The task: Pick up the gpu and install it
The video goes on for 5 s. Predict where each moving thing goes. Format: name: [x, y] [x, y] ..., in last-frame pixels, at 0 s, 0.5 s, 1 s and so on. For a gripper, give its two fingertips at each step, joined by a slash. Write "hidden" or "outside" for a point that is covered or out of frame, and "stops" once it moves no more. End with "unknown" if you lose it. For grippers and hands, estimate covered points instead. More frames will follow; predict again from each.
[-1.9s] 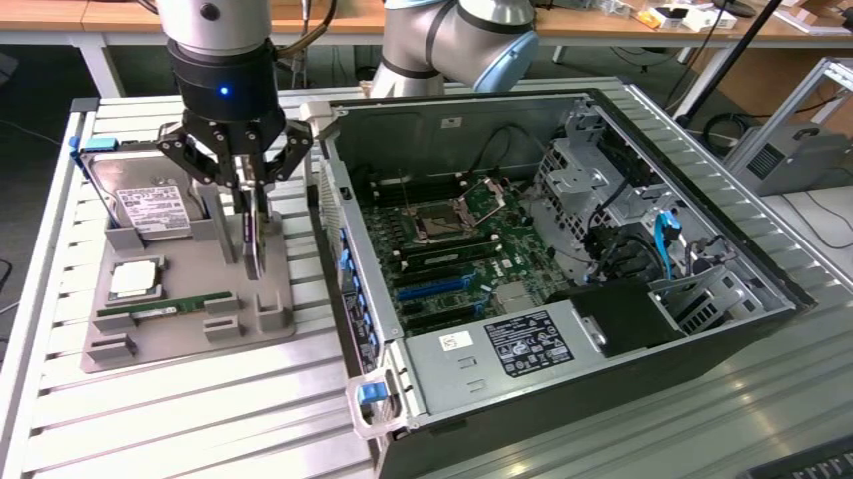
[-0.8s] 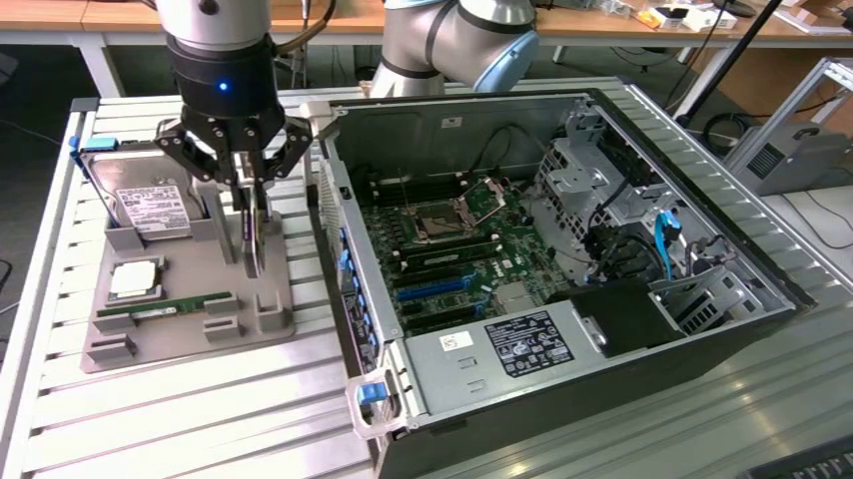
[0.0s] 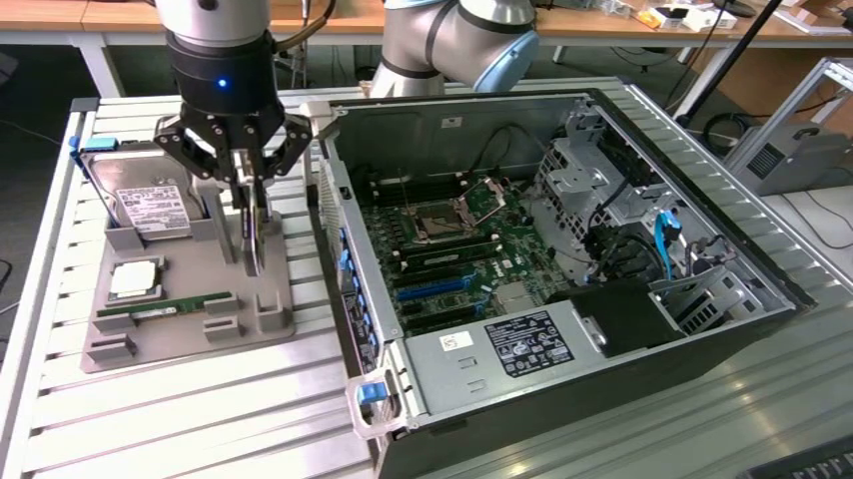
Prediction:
graphics card: [249, 220] [249, 218] [249, 216] [249, 215] [249, 213] [249, 211] [248, 209] [248, 206] stops
gripper: [258, 200]/[241, 201] [258, 199]/[241, 200] [258, 198]/[241, 199] [258, 196]/[240, 197] [257, 195]/[240, 196] [257, 194]/[240, 195] [257, 193]/[239, 194] [256, 189]/[238, 190] [255, 185]/[238, 186] stops

